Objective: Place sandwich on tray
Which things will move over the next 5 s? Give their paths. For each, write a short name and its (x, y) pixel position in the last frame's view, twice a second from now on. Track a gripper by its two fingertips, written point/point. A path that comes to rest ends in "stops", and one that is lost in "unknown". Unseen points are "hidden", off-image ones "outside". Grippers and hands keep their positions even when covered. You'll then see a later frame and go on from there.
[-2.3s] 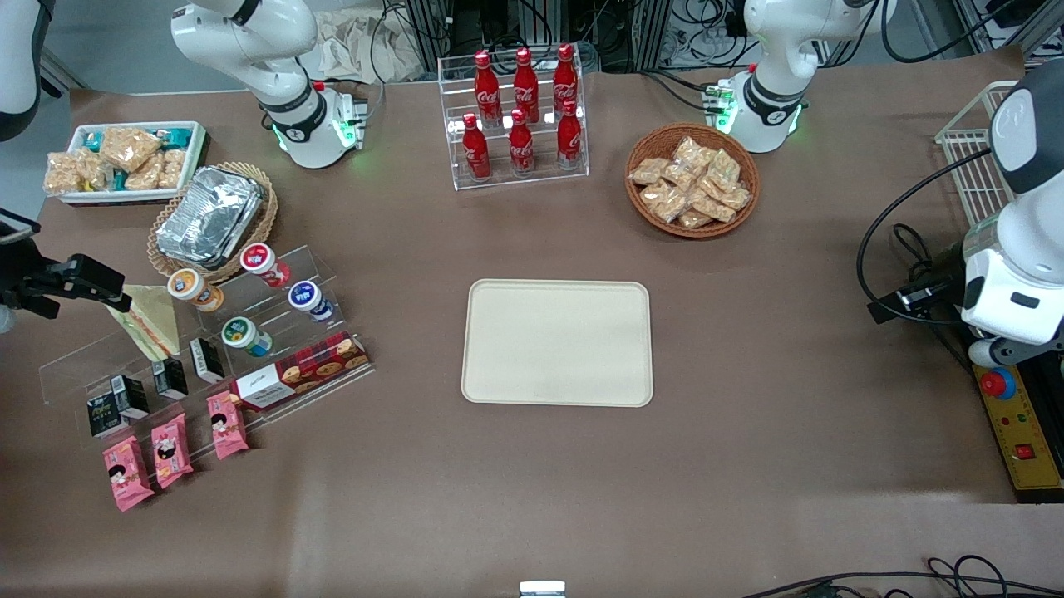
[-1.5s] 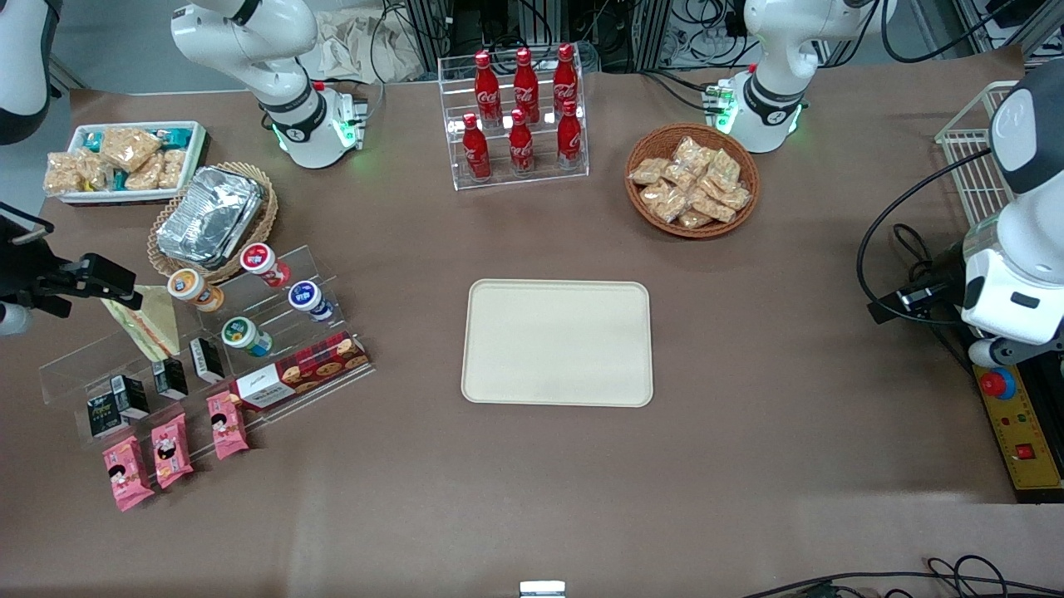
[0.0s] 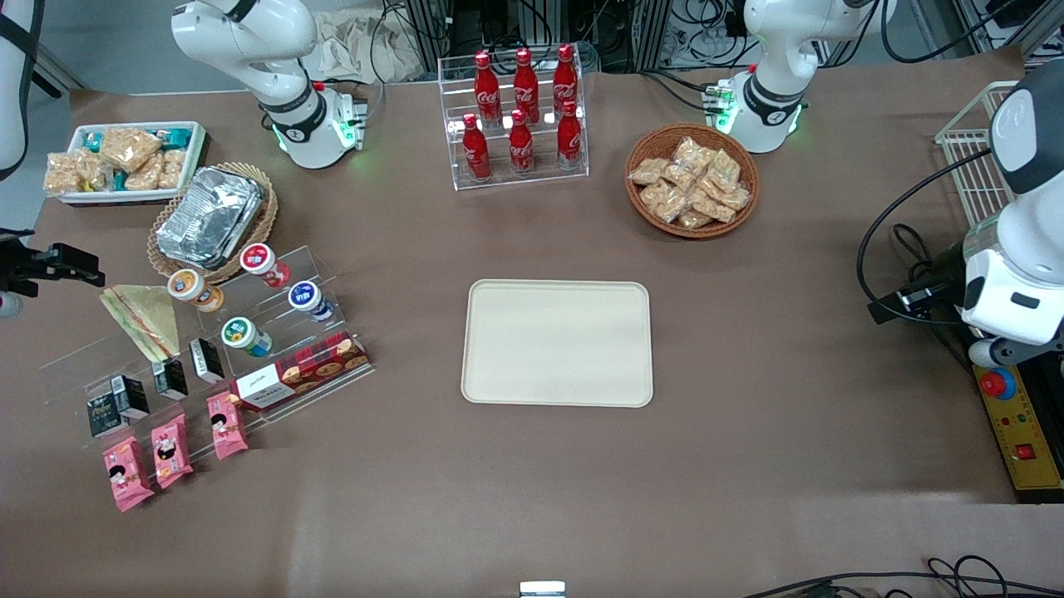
wrapped triangular sandwich: (146, 319) (146, 319) (146, 319) (146, 319) (146, 319) (146, 319) (146, 319) (145, 318) (118, 315) (132, 312) (258, 304)
left gripper: (46, 291)/(58, 269) (75, 301)/(90, 279) (88, 306)/(105, 284) (95, 309)/(113, 287) (105, 313)/(125, 292) (118, 318)/(140, 298) (125, 321)/(148, 303) (125, 318)/(147, 302) (95, 312)/(117, 295) (105, 309)/(127, 292) (231, 306)/(247, 286)

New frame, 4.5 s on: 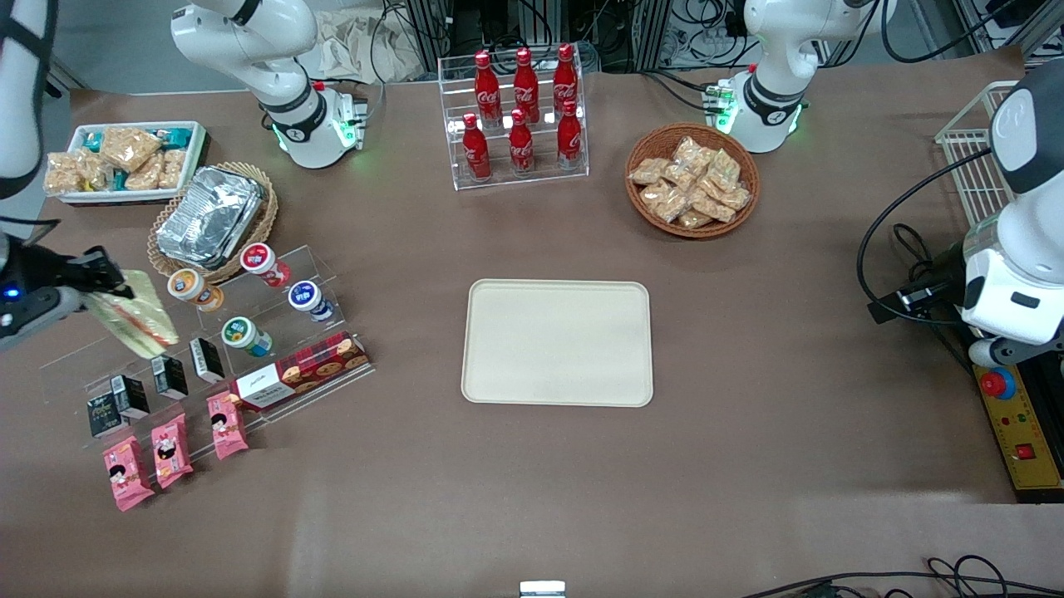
wrapped triangular sandwich: (133, 312) (265, 304) (396, 322) (473, 341) (533, 357) (547, 362) (546, 366) (546, 370) (544, 373) stops
left gripper: (106, 309)/(128, 292) (239, 306)/(254, 286) (374, 322)/(386, 305) (458, 344)/(466, 328) (524, 362)/(531, 347) (540, 367)/(547, 352) (541, 372)/(548, 356) (542, 376)/(548, 360) (540, 378)/(547, 360) (536, 376)/(544, 355) (462, 370)/(472, 348)

